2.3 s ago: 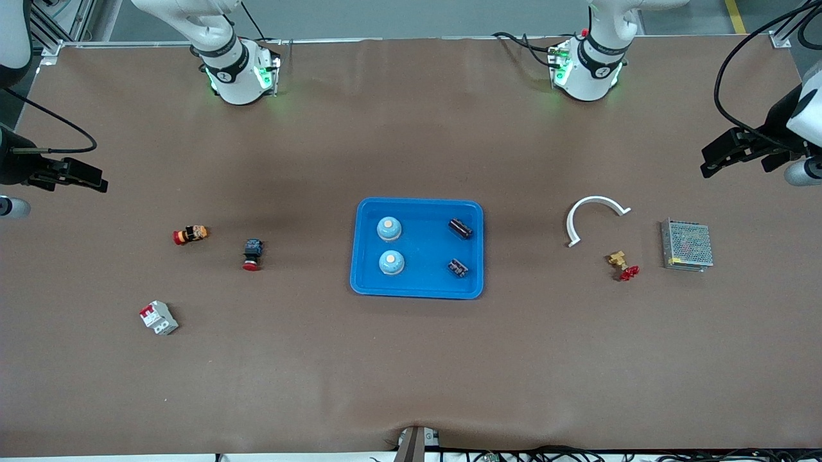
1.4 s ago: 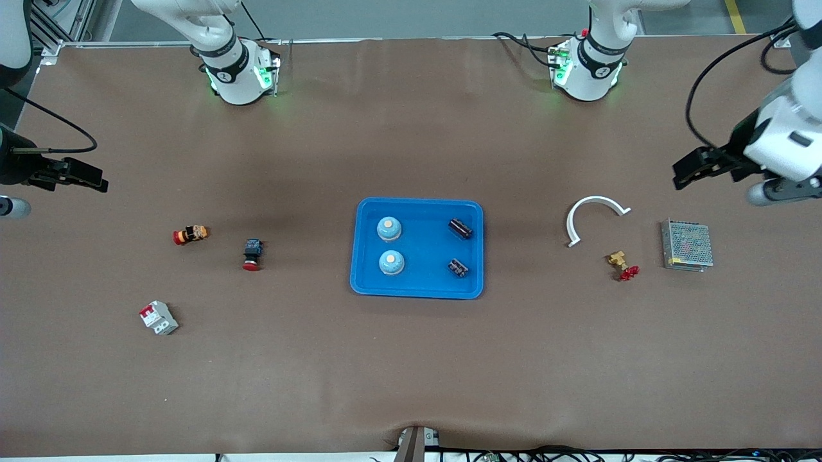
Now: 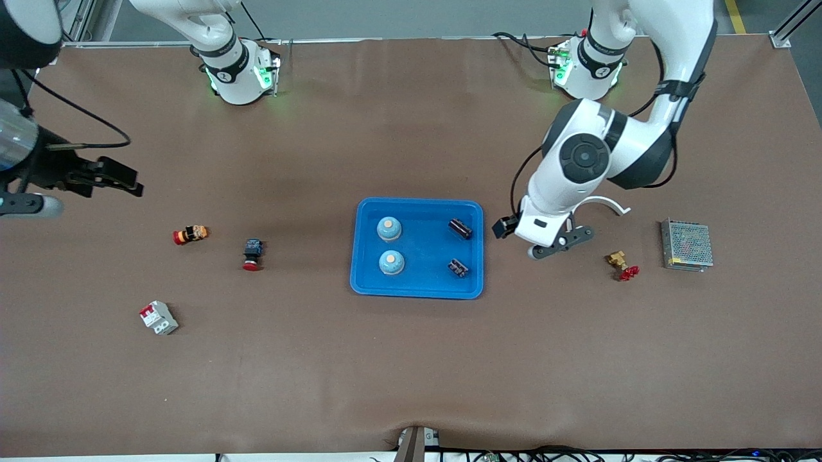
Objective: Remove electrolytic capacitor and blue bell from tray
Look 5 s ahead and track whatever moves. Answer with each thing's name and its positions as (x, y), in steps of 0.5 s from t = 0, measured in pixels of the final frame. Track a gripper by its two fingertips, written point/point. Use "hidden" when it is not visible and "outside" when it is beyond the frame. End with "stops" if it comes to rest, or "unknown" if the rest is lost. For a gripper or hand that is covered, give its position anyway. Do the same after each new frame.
robot's left gripper: (502, 234)/(537, 220) (470, 235)/(499, 217) (455, 237)/(479, 218) (453, 235)/(472, 217) (452, 231)/(465, 217) (455, 230)/(462, 222) (453, 243)/(460, 236) (462, 260)/(470, 253) (510, 277)/(519, 270) (554, 276)/(564, 269) (587, 274)/(597, 267)
robot's right gripper: (97, 193)/(143, 192) (179, 207)/(224, 209) (227, 208)/(272, 211) (261, 204)/(305, 206) (290, 203)/(333, 207) (324, 209)/(365, 214) (361, 217)/(400, 219) (367, 220)/(405, 222) stops

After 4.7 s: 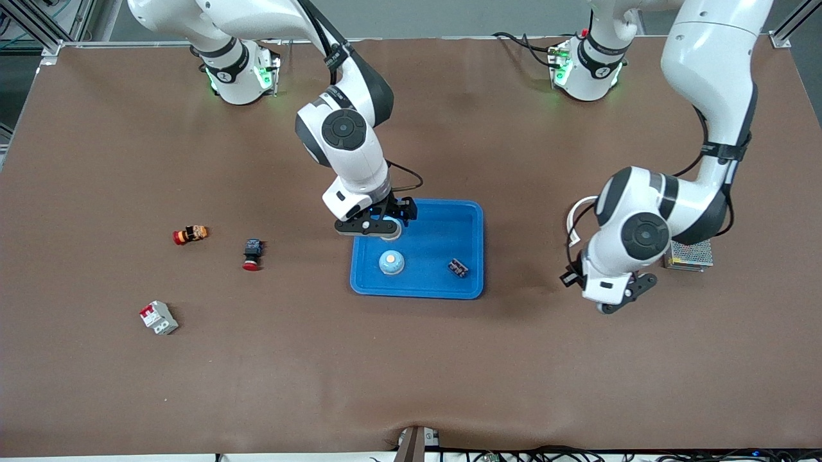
robot's left gripper: (573, 275)/(583, 268) (591, 275)/(601, 269) (587, 277)/(596, 272) (587, 280)/(596, 275) (586, 288)/(605, 276) (584, 296)/(613, 277) (543, 291)/(575, 273) (501, 283)/(530, 263) (473, 278)/(498, 255) (456, 276)/(480, 252) (447, 273)/(469, 249)

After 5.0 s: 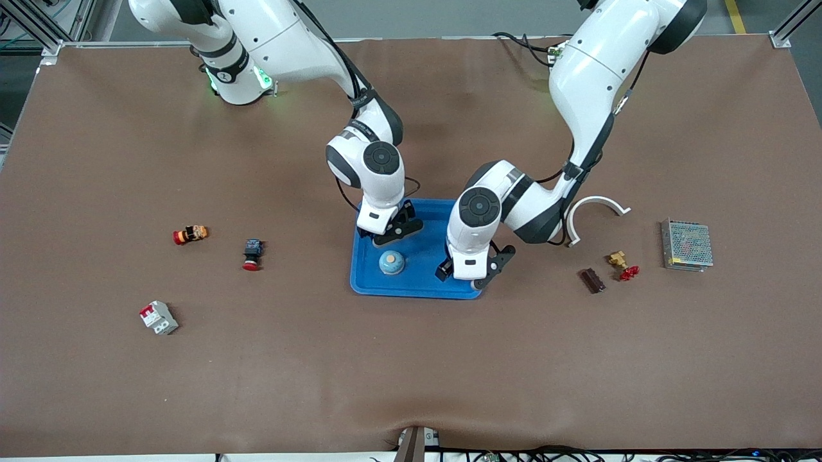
robot's left gripper: (446, 273)/(469, 249) (448, 272)/(465, 253) (450, 270)/(460, 258) (448, 275)/(456, 265) (462, 279)/(471, 269) (514, 265)/(523, 254) (580, 253)/(590, 243) (610, 246)/(621, 237) (640, 247)/(651, 240) (637, 244)/(647, 238) (629, 251)/(650, 240)
robot's right gripper: (372, 236)/(402, 224) (375, 236)/(400, 225) (379, 235)/(400, 226) (382, 234)/(403, 226) (374, 233)/(397, 225) (335, 248)/(357, 235) (303, 265)/(323, 249) (281, 282)/(299, 263) (274, 294)/(289, 274) (266, 299)/(280, 279) (247, 305)/(259, 284)

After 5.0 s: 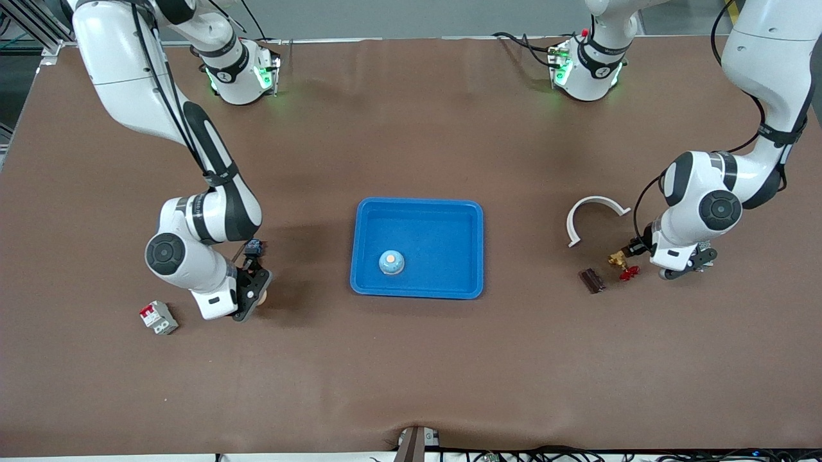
blue bell: (254, 294) (241, 297) (228, 301) (216, 304) (214, 305) (213, 305) hidden (213, 305) stops
robot's left gripper: (629, 250)/(649, 239) (633, 272)/(666, 258) (621, 274)/(658, 263) (609, 274)/(647, 263) (603, 275)/(643, 265) (629, 271)/(674, 261) (657, 253)/(709, 246) (694, 211)/(751, 209) (712, 167)/(768, 164) (705, 151)/(761, 149) (700, 152)/(755, 149)
robot's right gripper: (248, 305)/(260, 284) (224, 310)/(236, 288) (213, 313)/(223, 291) (210, 316)/(221, 294) (206, 320)/(220, 293) (204, 325)/(221, 292) (235, 304)/(259, 274) (292, 268)/(325, 246) (355, 240)/(391, 226) (365, 246)/(402, 243) (362, 253)/(398, 254)

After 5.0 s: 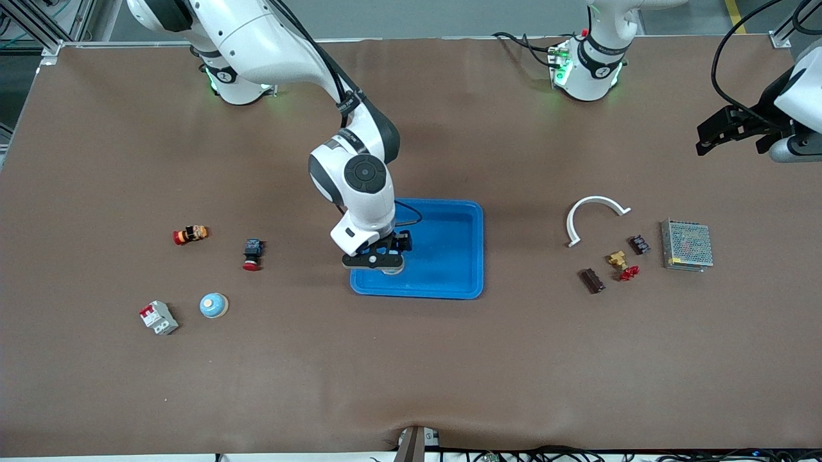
blue bell: (392, 263) (392, 263) (392, 263) (392, 263) (392, 263) (392, 263) hidden (328, 276) (295, 287) (266, 299) (273, 298)
robot's left gripper: (700, 152)/(755, 149) (699, 152)/(753, 150) (698, 154)/(753, 151) (696, 156)/(750, 154) (695, 168)/(748, 166) (693, 180)/(746, 177) (676, 192)/(728, 191) (658, 189)/(709, 189) (649, 239)/(699, 239) (665, 228)/(718, 228) (691, 206)/(749, 207)
robot's right gripper: (363, 253)/(399, 253) (370, 251)/(405, 251) (374, 257)/(407, 257) (375, 259)/(408, 258) (376, 260)/(408, 259) (382, 262)/(406, 261) (376, 257)/(402, 255) (312, 271)/(340, 262) (285, 285)/(309, 273) (252, 305)/(275, 290) (262, 304)/(283, 288)

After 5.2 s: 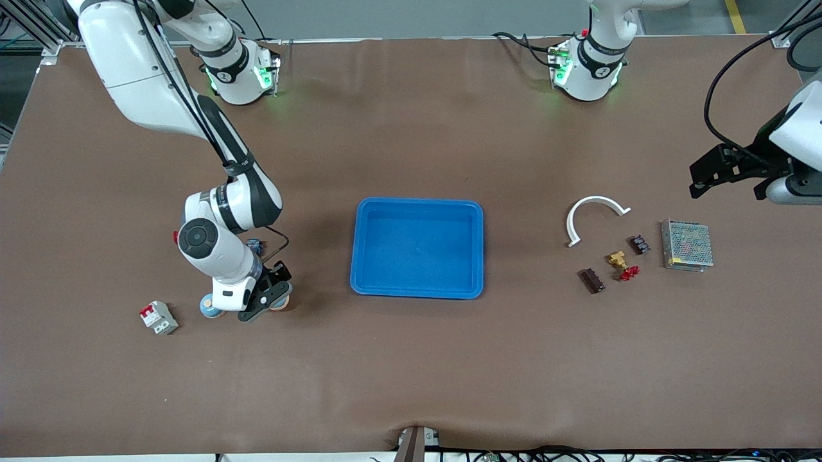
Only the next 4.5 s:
robot's left gripper: (694, 194)/(753, 195) (685, 183)/(743, 185) (682, 174)/(740, 176) (682, 174)/(740, 175) (681, 168)/(738, 169) stops
robot's right gripper: (263, 303)/(284, 288) (265, 304)/(285, 288) (256, 308)/(281, 288) (238, 308)/(269, 284) (195, 273)/(235, 253) (155, 209)/(204, 197) (174, 168)/(224, 159) (144, 144)/(195, 141) (90, 164)/(142, 164) (72, 166)/(124, 166)

